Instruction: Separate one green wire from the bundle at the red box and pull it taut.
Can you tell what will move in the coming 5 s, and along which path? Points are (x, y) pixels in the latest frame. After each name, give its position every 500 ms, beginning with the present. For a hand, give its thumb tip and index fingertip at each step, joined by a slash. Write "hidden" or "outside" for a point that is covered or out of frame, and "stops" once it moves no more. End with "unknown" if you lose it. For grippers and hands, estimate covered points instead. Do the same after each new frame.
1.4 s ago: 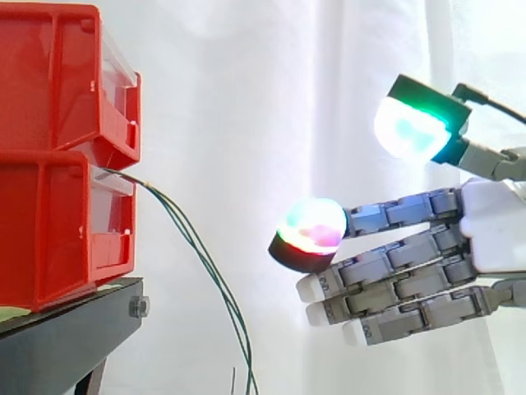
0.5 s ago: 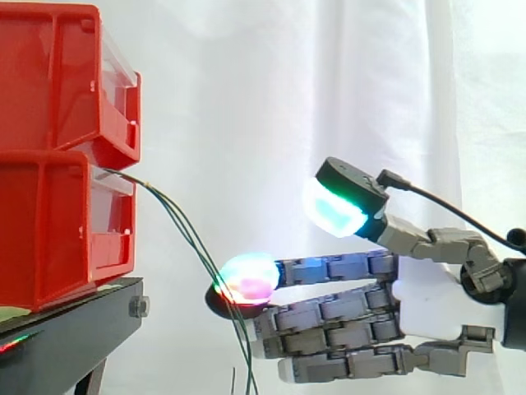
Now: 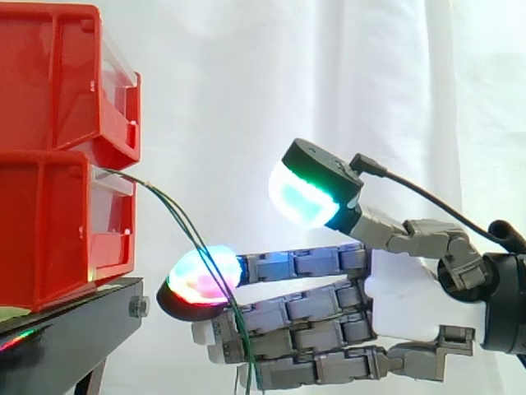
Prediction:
green wire: (208, 253) (220, 252) (232, 250) (244, 246) (259, 233) (273, 221) (278, 217) (286, 211) (266, 225) (256, 230) (257, 221)
green wire: (205, 258) (214, 257) (223, 255) (233, 252) (246, 241) (259, 230) (263, 228) (273, 221) (249, 233) (236, 238) (238, 232)
green wire: (204, 260) (212, 258) (221, 256) (230, 252) (243, 240) (256, 228) (261, 228) (269, 220) (247, 233) (232, 240) (233, 234)
five-fingered robot hand: (284, 202)/(187, 266) (270, 190)/(179, 254) (256, 178)/(171, 242) (242, 168)/(165, 229) (230, 164)/(169, 214) (218, 160)/(173, 199) (220, 160)/(181, 199) (220, 154)/(183, 193) (214, 180)/(179, 210) (209, 185)/(173, 214) (204, 162)/(165, 201)

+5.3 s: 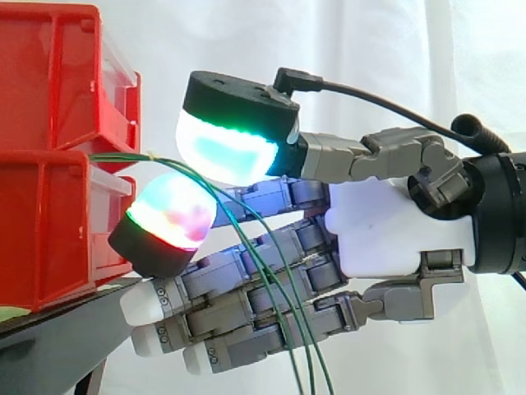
green wire: (256, 216) (259, 206) (261, 197) (254, 192) (260, 194) (252, 205) (225, 227) (261, 222) (281, 207) (275, 199) (271, 205)
green wire: (238, 228) (240, 219) (242, 211) (232, 203) (234, 208) (227, 218) (206, 235) (232, 225) (240, 213) (222, 210) (219, 216)
green wire: (235, 228) (238, 219) (240, 211) (226, 203) (219, 210) (212, 220) (205, 236) (228, 224) (237, 213) (218, 213) (215, 218)
five-fingered robot hand: (197, 156)/(161, 194) (195, 147)/(160, 182) (192, 137)/(158, 170) (194, 137)/(158, 163) (204, 151)/(161, 168) (199, 162)/(159, 182) (173, 171)/(149, 210) (175, 155)/(153, 193) (177, 140)/(156, 176) (184, 149)/(155, 172) (188, 161)/(155, 176)

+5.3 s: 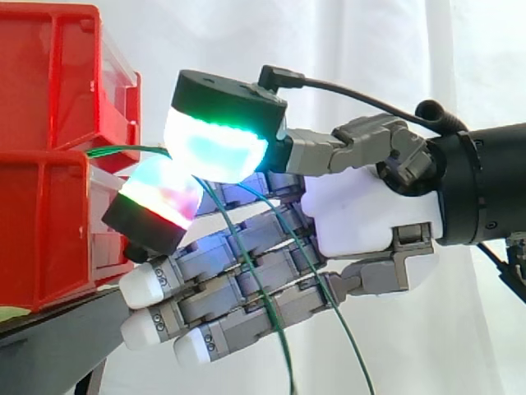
green wire: (271, 206) (273, 207) (274, 208) (268, 215) (259, 225) (255, 230) (265, 221) (281, 206) (278, 206) (277, 207) (271, 210)
green wire: (226, 216) (259, 207) (238, 211) (229, 219) (229, 229) (218, 240) (250, 226) (255, 216) (248, 217) stops
green wire: (224, 216) (245, 212) (227, 217) (219, 223) (220, 230) (215, 241) (234, 231) (243, 220) (233, 226) (229, 231) (224, 235)
five-fingered robot hand: (185, 153)/(155, 175) (178, 134)/(156, 171) (191, 157)/(158, 176) (192, 165)/(161, 187) (191, 168)/(166, 200) (208, 201)/(170, 209) (214, 172)/(193, 206) (227, 169)/(204, 192) (239, 188)/(206, 194) (239, 188)/(206, 194) (228, 168)/(202, 195)

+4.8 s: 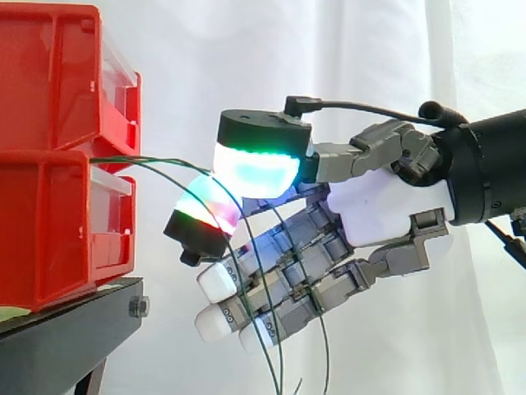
green wire: (271, 207) (270, 214) (283, 204) (290, 195) (288, 192) (294, 198) (316, 209) (337, 220) (350, 218) (350, 184) (360, 158)
green wire: (243, 216) (255, 219) (261, 212) (268, 204) (274, 201) (278, 205) (286, 212) (295, 219) (306, 218) (322, 200) (330, 166)
green wire: (224, 234) (224, 236) (232, 231) (237, 228) (236, 227) (237, 228) (238, 229) (240, 229) (241, 229) (244, 229) (239, 225)
five-fingered robot hand: (231, 179)/(202, 193) (224, 151)/(201, 197) (246, 171)/(210, 186) (250, 165)/(218, 178) (237, 145)/(223, 178) (252, 164)/(240, 190) (287, 187)/(276, 210) (322, 209)/(313, 231) (345, 212)/(334, 234) (336, 173)/(321, 196) (317, 130)/(299, 152)

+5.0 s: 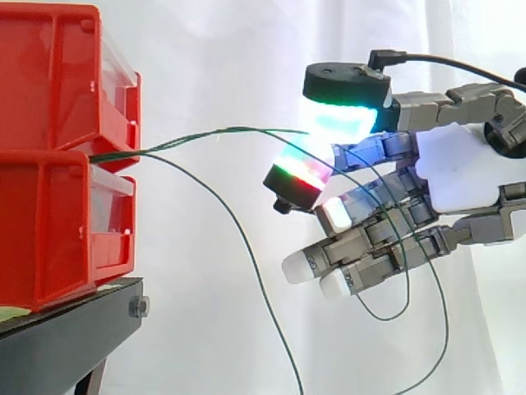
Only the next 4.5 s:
green wire: (330, 166) (329, 171) (327, 177) stops
robot's hand: (360, 180) (356, 188) (356, 190) stops

